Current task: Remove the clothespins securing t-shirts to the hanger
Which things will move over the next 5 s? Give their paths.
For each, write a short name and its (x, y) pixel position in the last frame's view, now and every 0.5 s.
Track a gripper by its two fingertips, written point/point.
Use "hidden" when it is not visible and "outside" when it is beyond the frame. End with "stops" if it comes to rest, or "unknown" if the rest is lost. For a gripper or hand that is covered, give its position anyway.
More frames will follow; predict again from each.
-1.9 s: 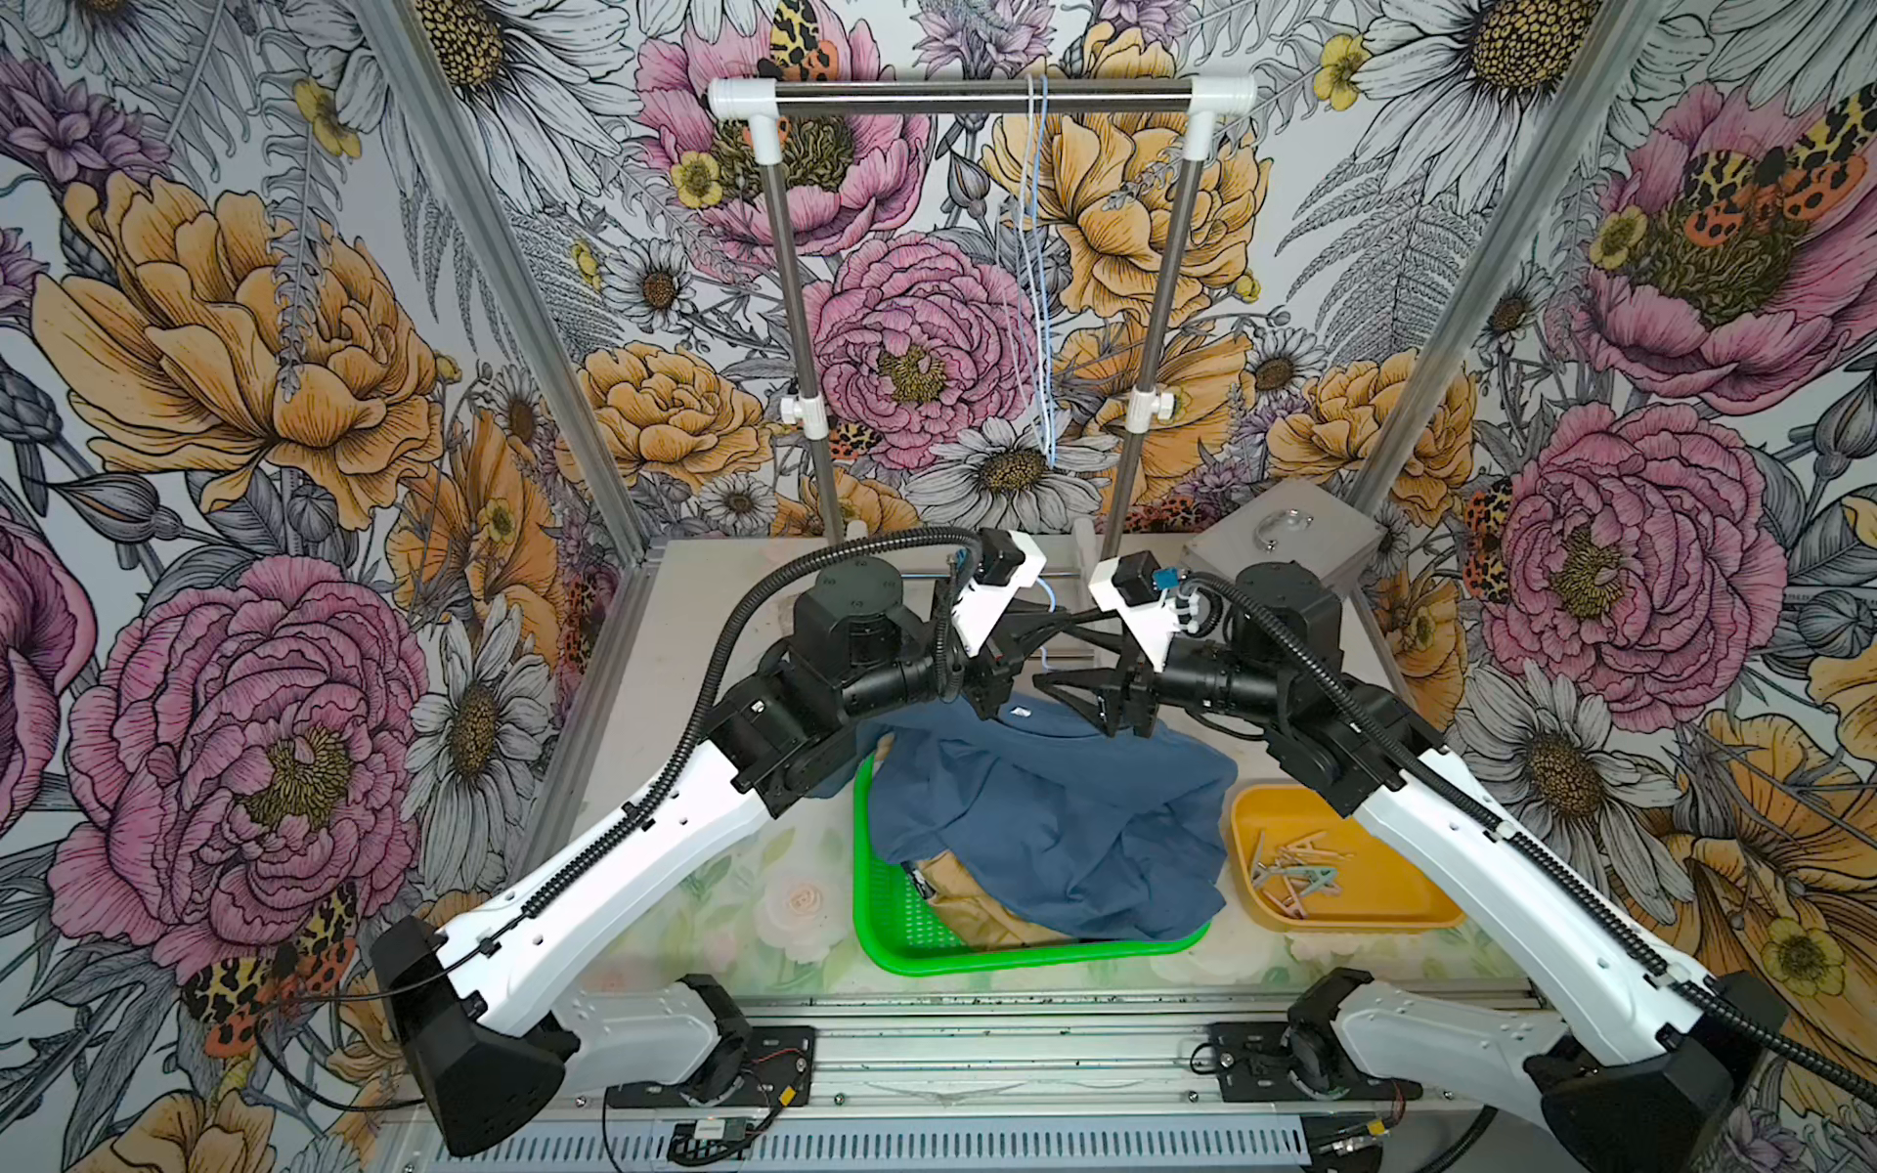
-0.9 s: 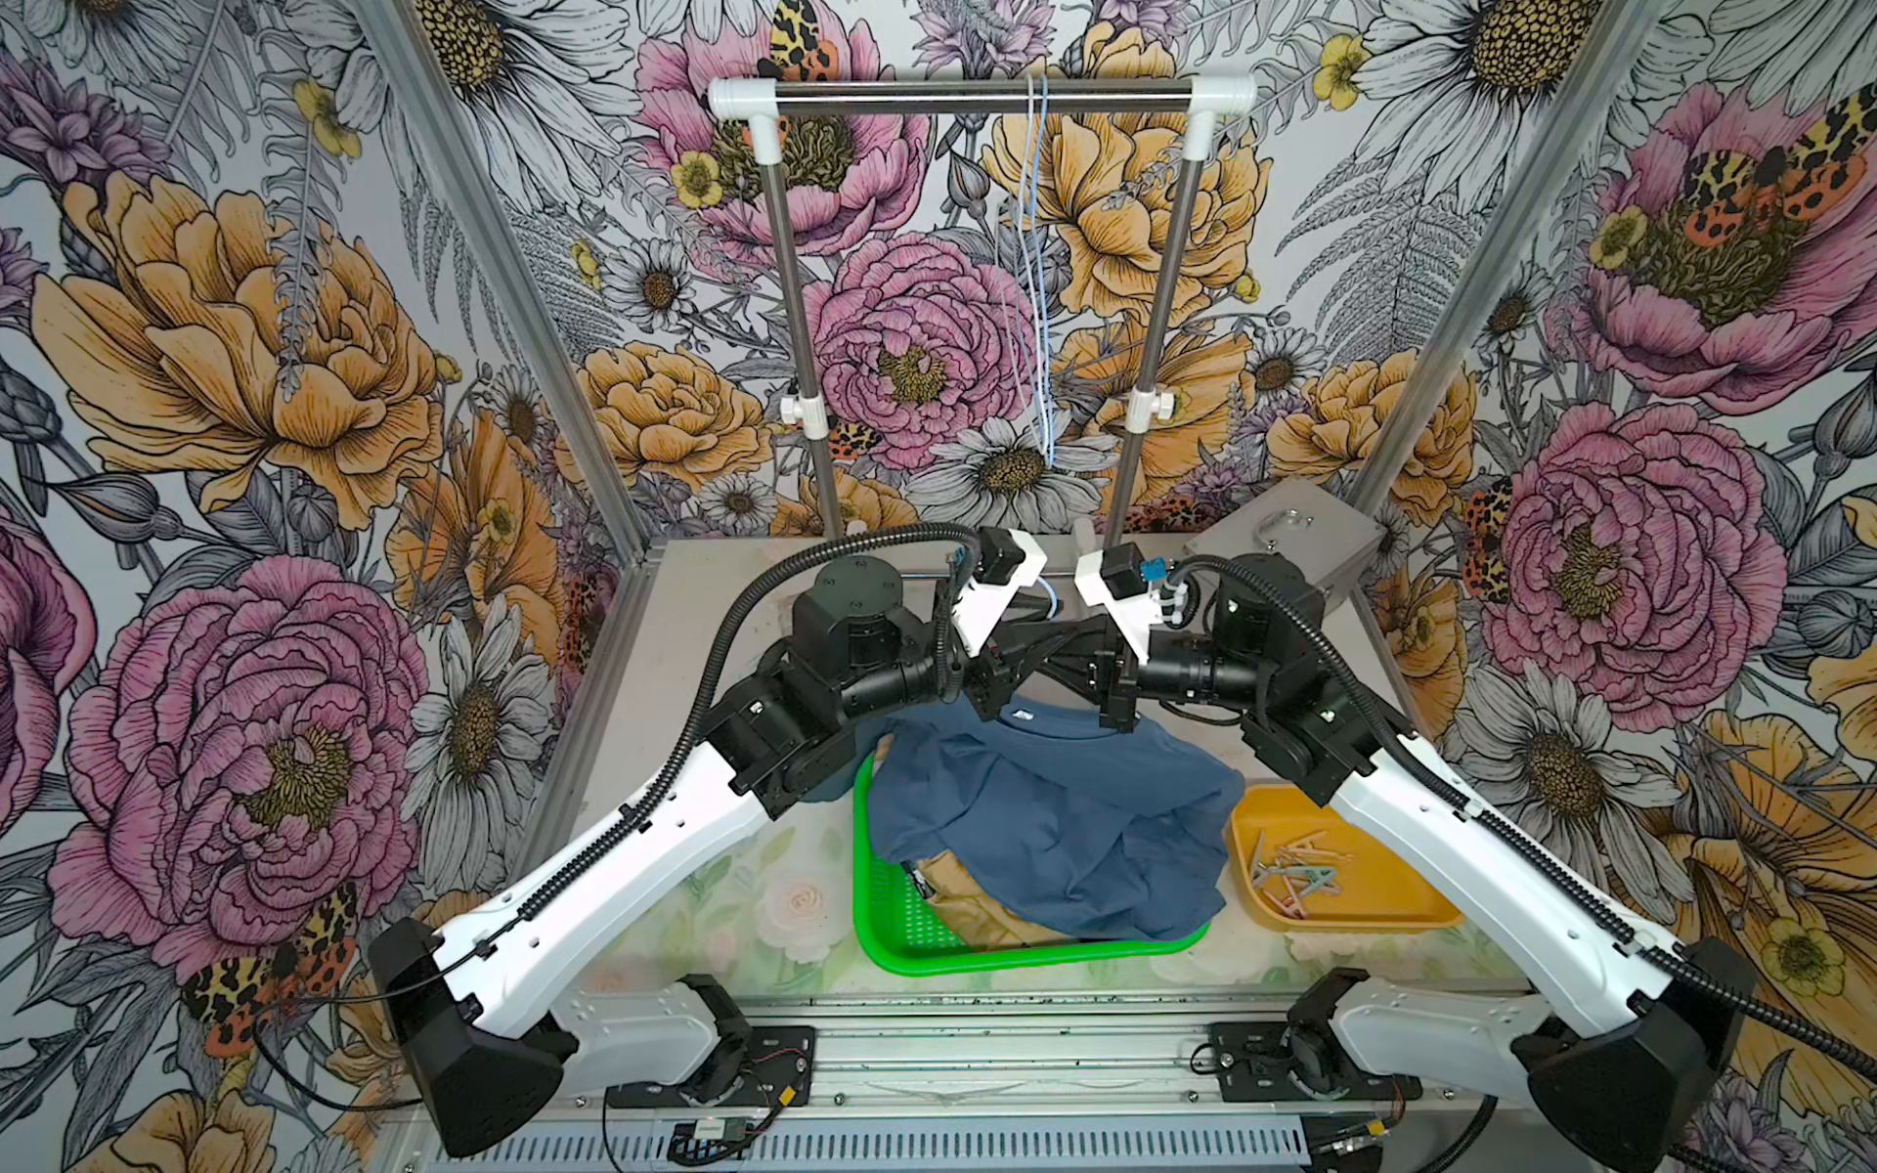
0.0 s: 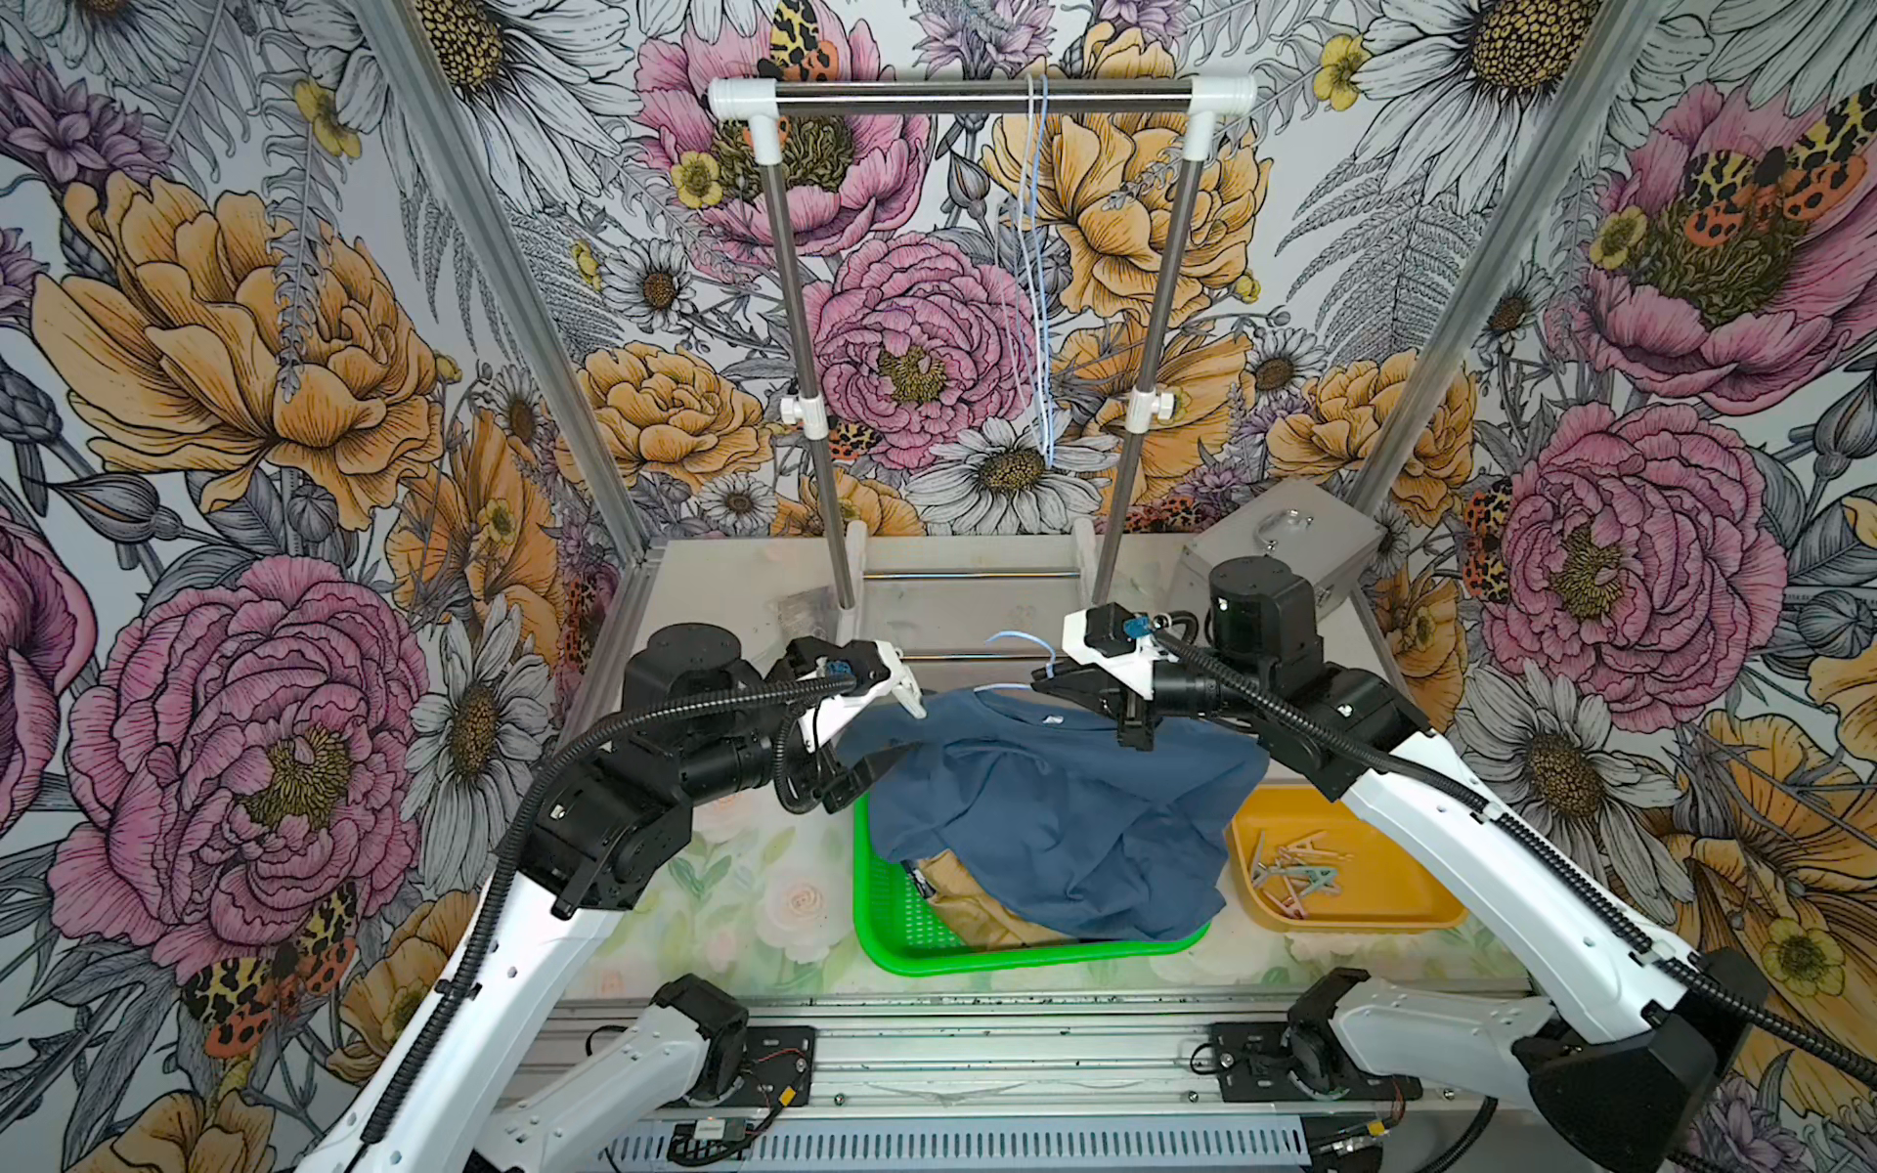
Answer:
light blue wire hanger: (1038, 716) (1041, 754) (1044, 771) (1044, 779) (1042, 780) (1040, 777) (1038, 774) (1037, 771) stops
robot's left gripper: (873, 661)/(914, 742) (910, 697)/(924, 788) (908, 714)/(915, 803) (915, 733)/(916, 801) (924, 755)/(924, 792) (924, 744)/(924, 803) (920, 733)/(921, 796) (919, 741)/(921, 767) (908, 737)/(911, 759) (895, 689)/(904, 712) (902, 720)/(912, 744)
robot's right gripper: (1034, 684)/(1034, 680) (1050, 766)/(1050, 761) (1050, 791)/(1049, 787) (1045, 801)/(1045, 796) (1045, 799)/(1044, 795) (1046, 798)/(1045, 794) (1045, 791)/(1044, 787) (1045, 789)/(1044, 784) (1049, 777)/(1048, 772) (1020, 732)/(1021, 728) (1021, 731)/(1022, 728)

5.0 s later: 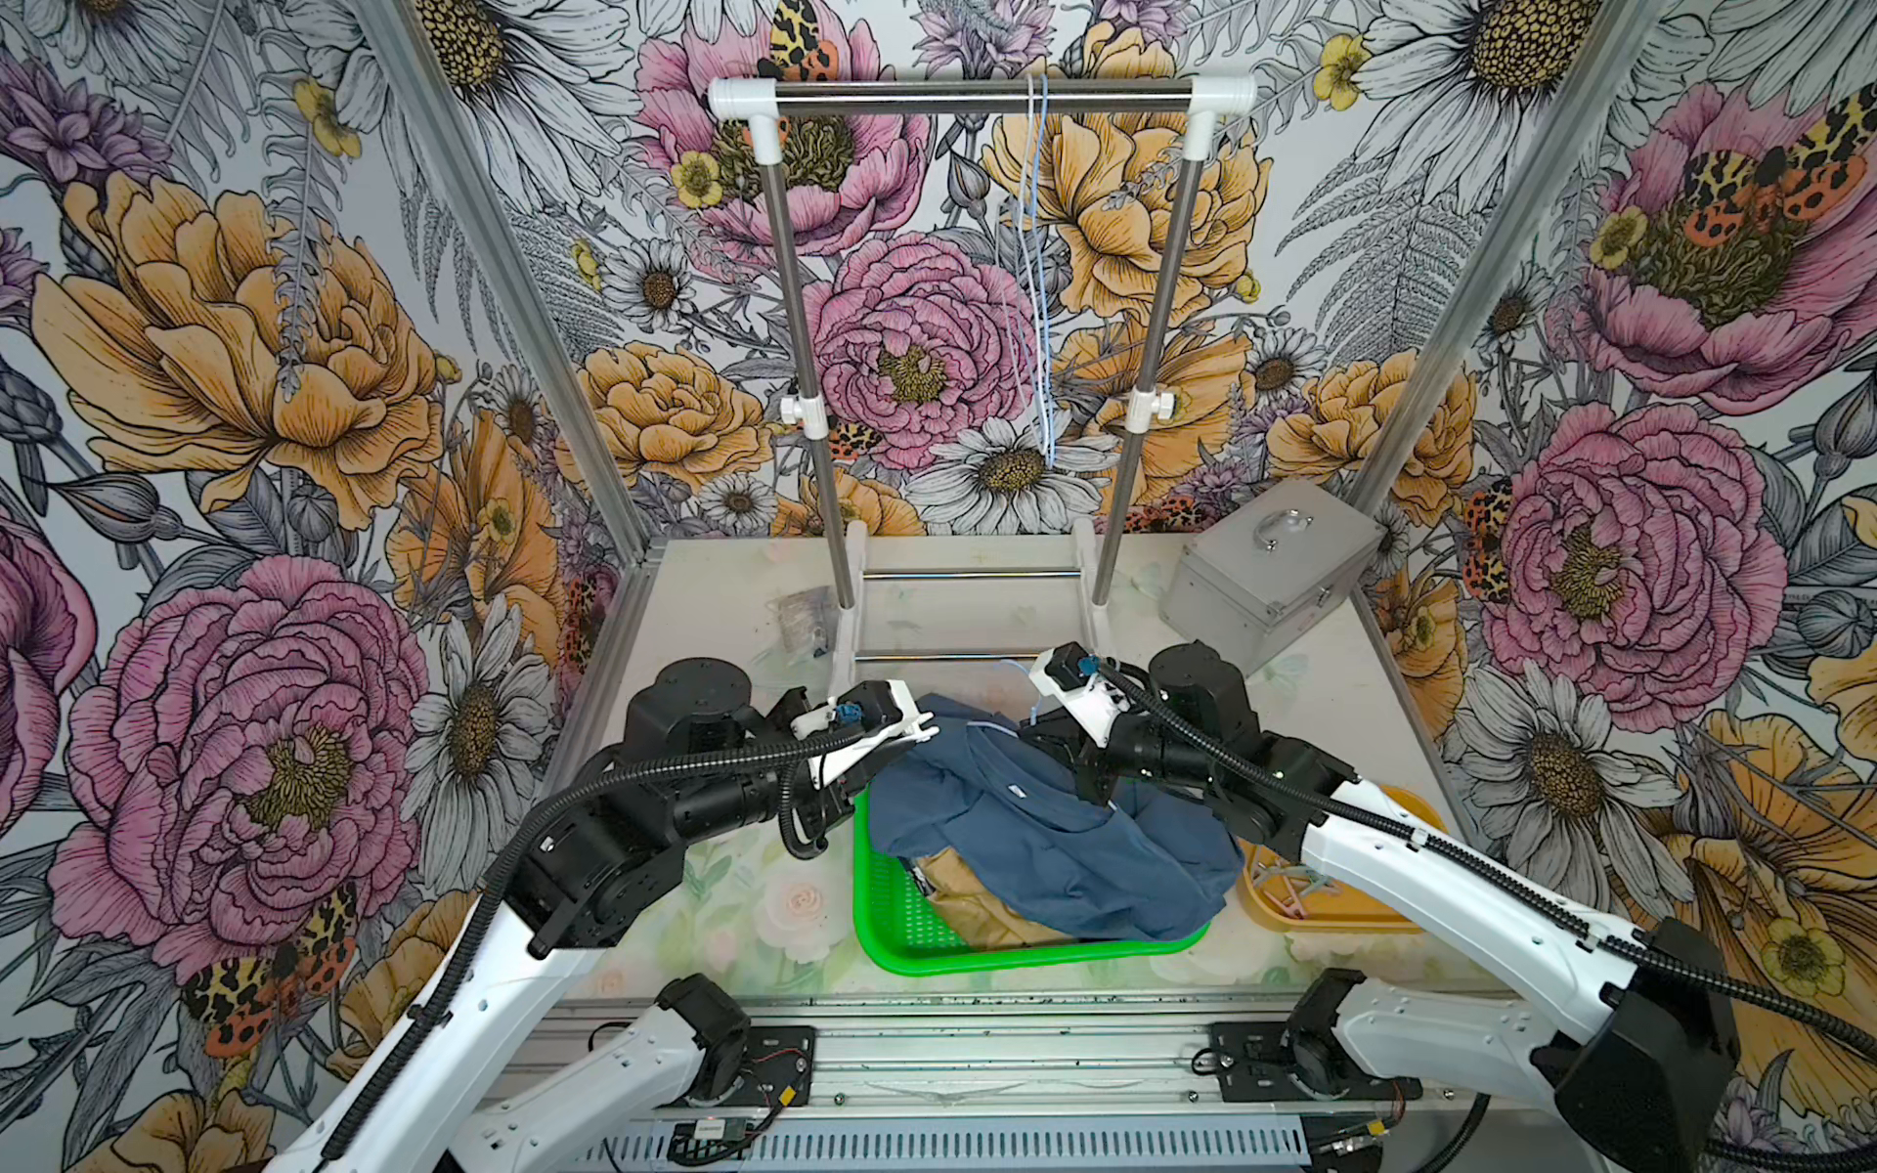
white clothespin: (915, 730) (944, 736) (961, 718) (972, 702) (977, 701) (975, 701) (975, 698) (1006, 663) hidden hidden hidden
robot's left gripper: (902, 720)/(912, 744) (938, 740)/(947, 762) (960, 725)/(972, 747) (957, 687)/(975, 700) (963, 689)/(980, 701) (962, 689)/(979, 701) (955, 681)/(985, 701) (952, 667)/(989, 701) (1033, 669)/(1068, 715) (1131, 715)/(1159, 767) (1193, 741)/(1215, 794)
robot's right gripper: (1021, 731)/(1022, 728) (1040, 738)/(1057, 723) (1078, 736)/(1137, 698) (1051, 759)/(1095, 682) (983, 732)/(997, 689) (969, 718)/(979, 686) (966, 699)/(971, 686) (1027, 679)/(1032, 666) (1128, 699)/(1135, 687) (1249, 730)/(1258, 721) (1297, 795)/(1307, 788)

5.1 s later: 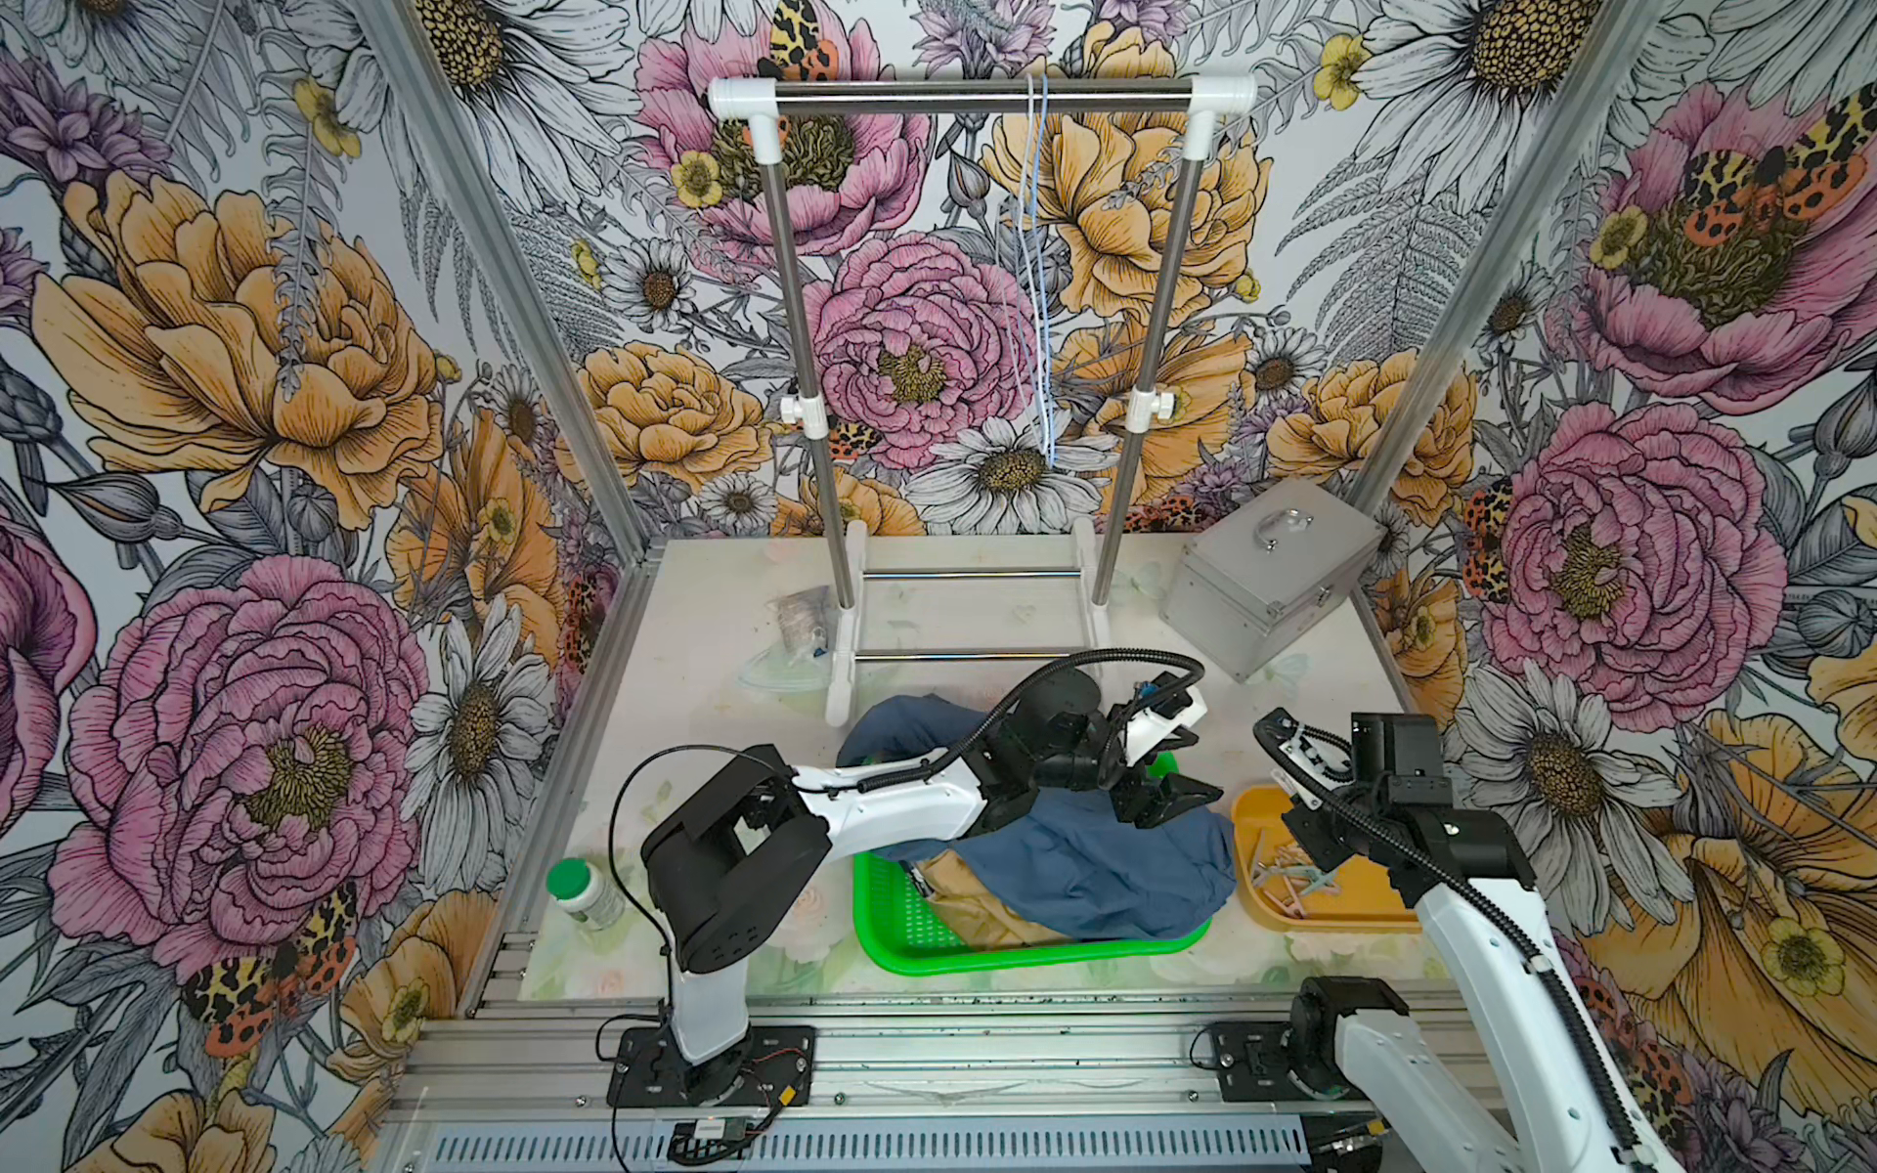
robot's left gripper: (1198, 743)/(1219, 795) (1211, 757)/(1232, 805) (1209, 763)/(1231, 810) (1205, 765)/(1226, 811) (1123, 641)/(1153, 695) (1017, 644)/(1054, 684) (991, 678)/(1032, 715) (973, 679)/(1018, 715) (963, 682)/(1009, 718) (945, 681)/(993, 715) (905, 663)/(957, 693)
robot's right gripper: (1300, 805)/(1310, 798) (1293, 845)/(1302, 840) (1289, 859)/(1297, 853) (1278, 867)/(1310, 845) (1286, 718)/(1338, 700) (1199, 667)/(1262, 675) (1091, 722)/(1139, 732) (1060, 730)/(1099, 740) (1044, 735)/(1073, 746) (1038, 704)/(1060, 712) (1043, 691)/(1045, 692)

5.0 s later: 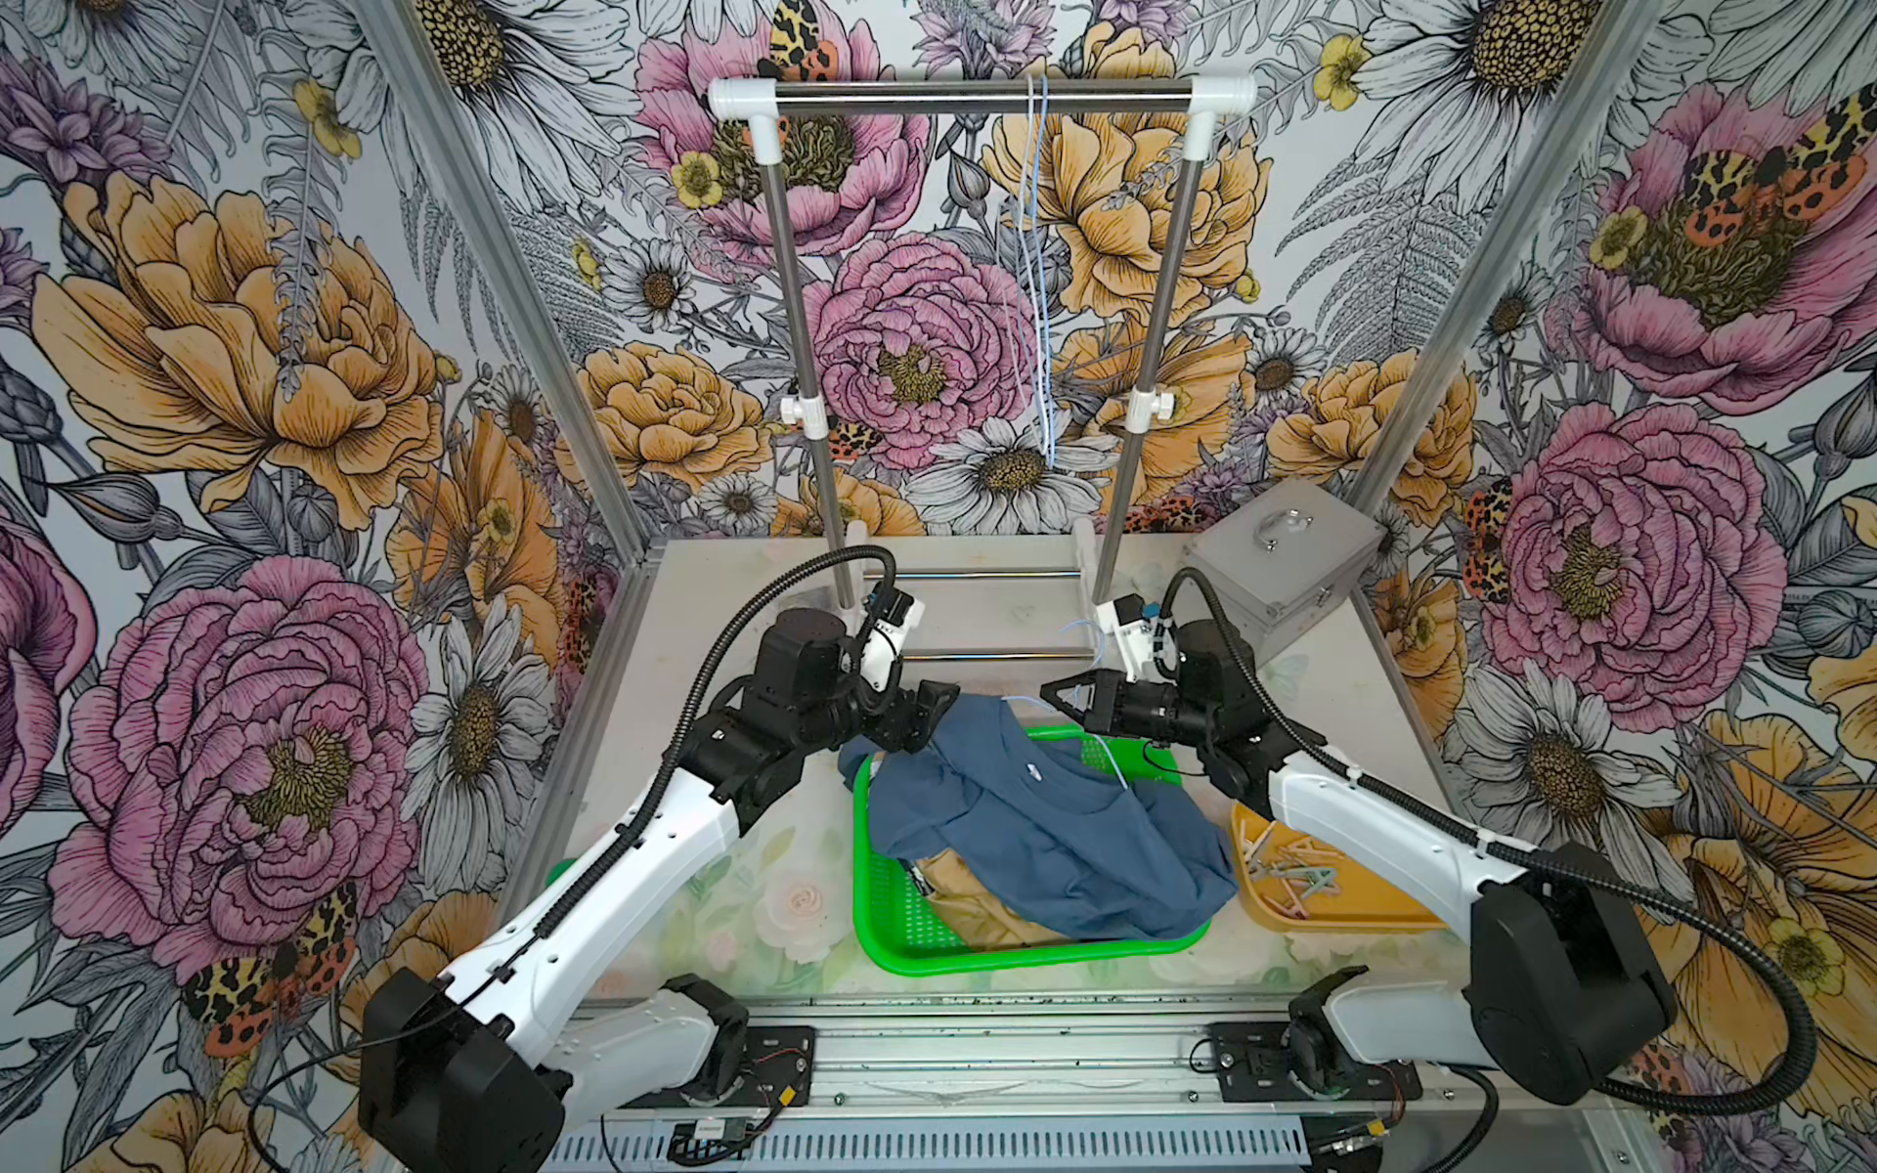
blue t-shirt: (1038, 824) (1042, 800) (1048, 798) (1047, 796) (1042, 795) (1036, 798) (1027, 800) (1000, 789) (1026, 819) (1057, 837) (1074, 849)
light blue wire hanger: (1044, 762) (1065, 721) (1071, 708) (1076, 705) (1080, 696) (1083, 656) (1088, 614) (1132, 549) (1174, 529) (1227, 553) (1242, 581)
robot's left gripper: (902, 662)/(955, 692) (809, 637)/(868, 665) (847, 666)/(894, 715) (870, 688)/(874, 692) (819, 660)/(820, 660) (791, 656)/(792, 657) (892, 653)/(893, 654) (808, 627)/(810, 627) (930, 661)/(931, 662) (1009, 800)/(1009, 801) (1023, 867)/(1025, 867)
robot's right gripper: (1044, 689)/(1045, 690) (1068, 663)/(1069, 662) (1066, 657)/(1067, 655) (1071, 652)/(1072, 650) (1123, 667)/(1124, 664) (1198, 654)/(1200, 651) (1117, 578)/(1119, 575) (1157, 524)/(1160, 520) (1227, 532)/(1230, 529) (1277, 554)/(1281, 551) (1272, 576)/(1275, 574)

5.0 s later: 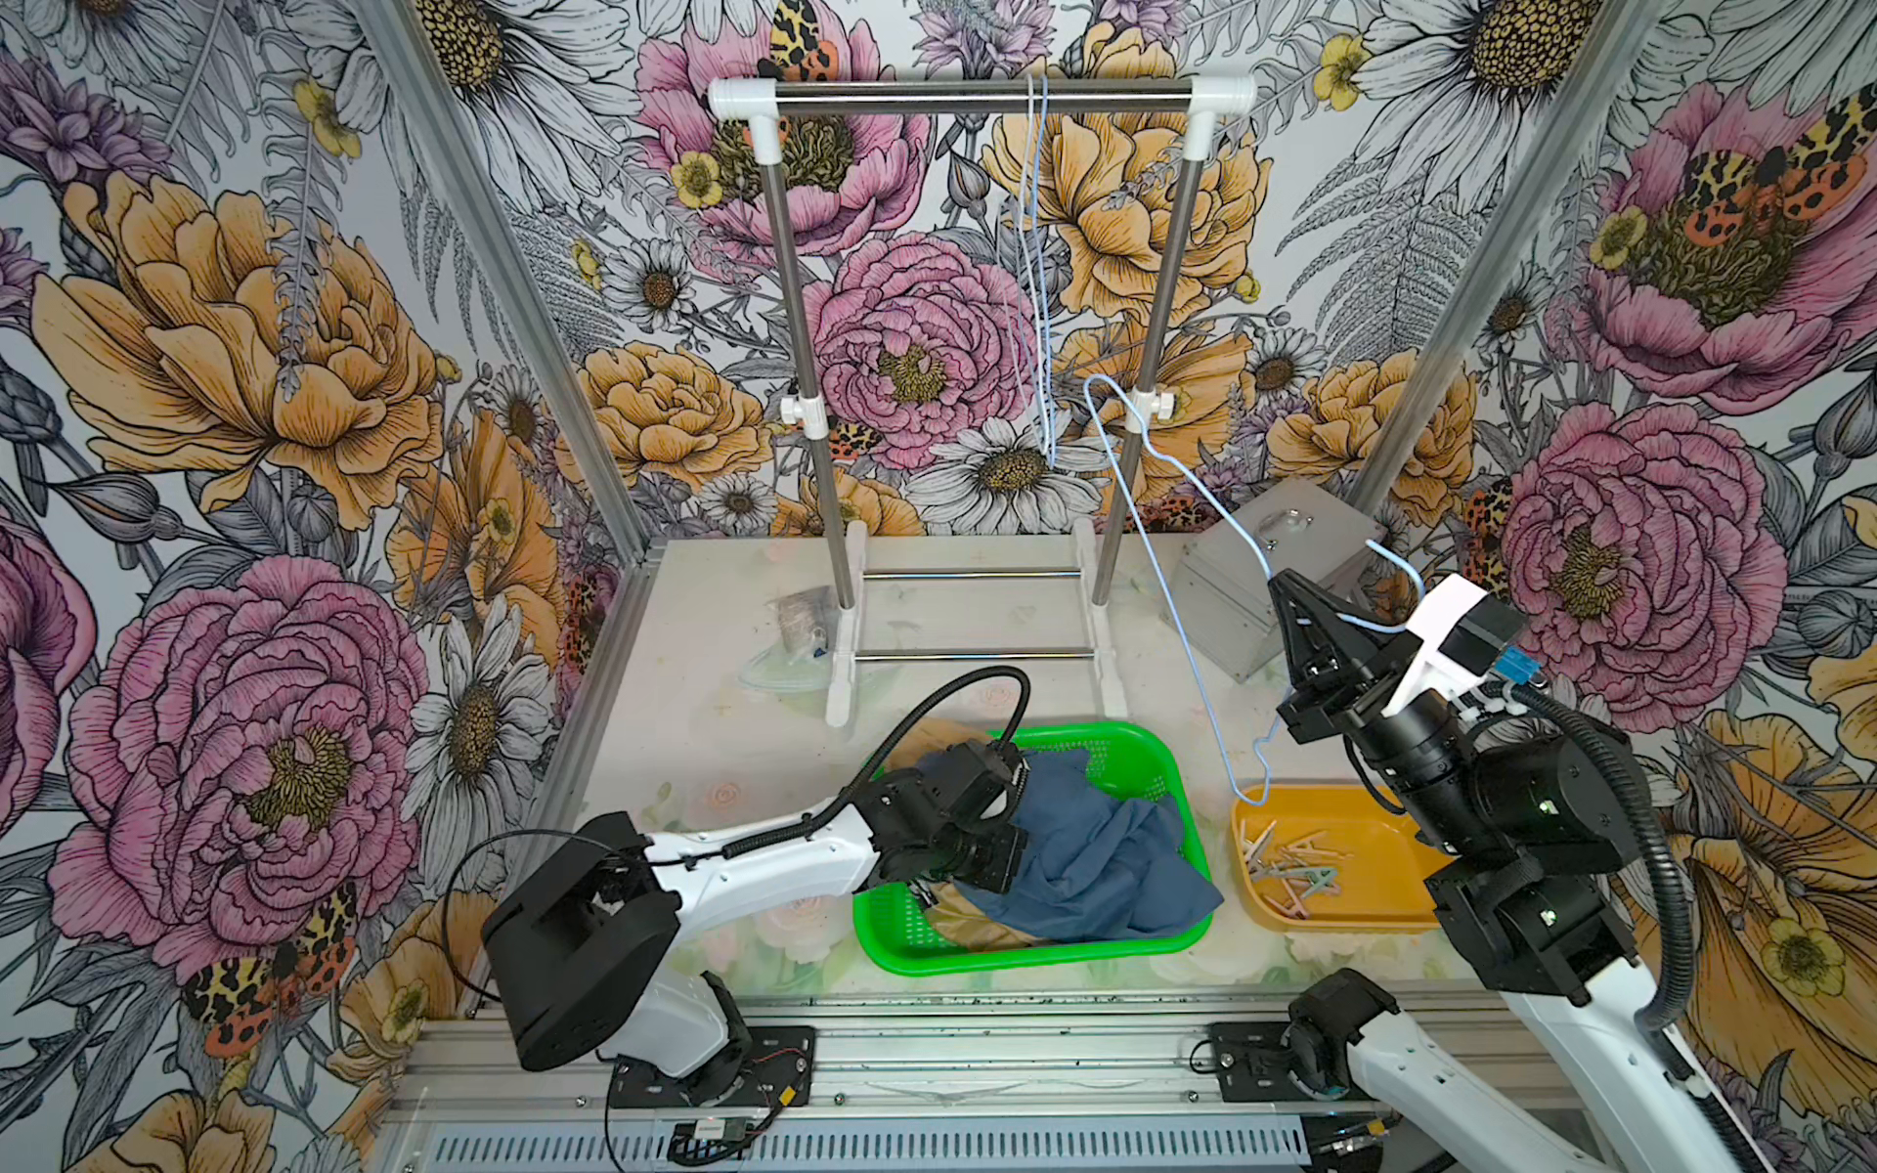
light blue wire hanger: (1241, 581) (1258, 586) (1267, 604) (1220, 662) (1197, 713) (1184, 737) (1182, 739) (1180, 731) (1161, 710) (1148, 694) (1159, 685)
robot's left gripper: (1018, 865)/(1020, 865) (1031, 847)/(1077, 870) (1011, 811)/(1069, 843) (1025, 711)/(1069, 772) (1105, 626)/(1113, 690) (1153, 643)/(1150, 672) (1156, 645)/(1154, 653) (1159, 650)/(1159, 654) (1124, 616)/(1124, 619) (1082, 593)/(1082, 596) (1079, 575)/(1087, 624)
robot's right gripper: (1271, 576)/(1275, 573) (1297, 583)/(1301, 581) (1302, 594)/(1306, 592) (1263, 613)/(1266, 611) (1206, 660)/(1209, 659) (1185, 666)/(1188, 666) (1181, 672)/(1184, 671) (1181, 678)/(1189, 675) (1183, 703)/(1214, 690) (1200, 743)/(1217, 735) (1202, 746)/(1205, 745)

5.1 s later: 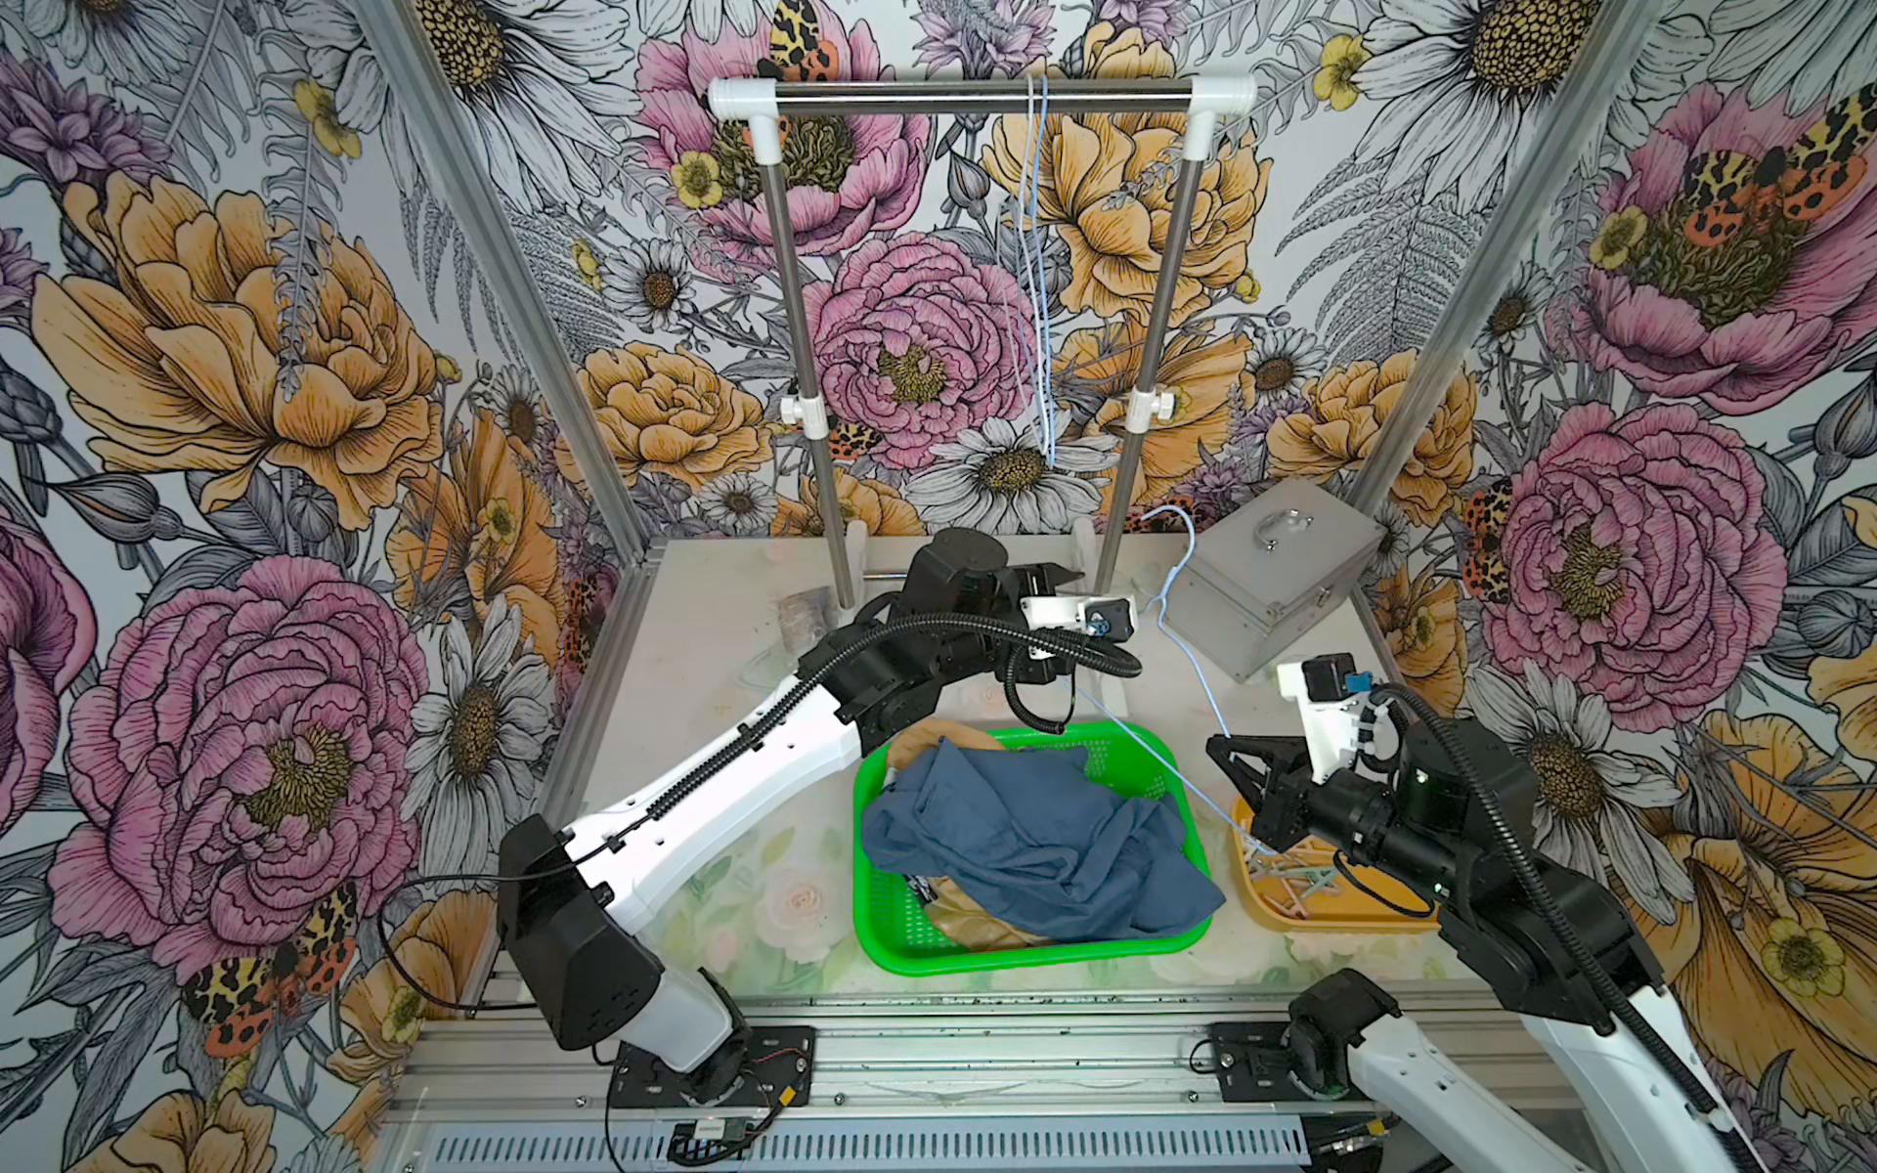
light blue wire hanger: (1161, 683) (1173, 557) (1166, 400) (1131, 283) (1100, 276) (1086, 285) (1079, 287) (1067, 287) (1088, 287) (1087, 287) (1103, 287)
robot's left gripper: (1079, 576)/(1088, 630) (1009, 523)/(1044, 585) (964, 451)/(1016, 500) (974, 434)/(1026, 477) (971, 428)/(1023, 471) (964, 437)/(1017, 481) (963, 458)/(1015, 501) (942, 518)/(994, 559) (888, 621)/(942, 660) (749, 656)/(826, 668) (710, 681)/(786, 679)
robot's right gripper: (1207, 743)/(1209, 742) (1231, 638)/(1234, 637) (1201, 452)/(1205, 452) (1169, 341)/(1172, 340) (1129, 337)/(1132, 336) (1104, 360)/(1135, 353) (1147, 390)/(1203, 377) (1192, 489)/(1252, 473) (1201, 640)/(1277, 633) (1226, 664)/(1312, 674) (1257, 691)/(1341, 712)

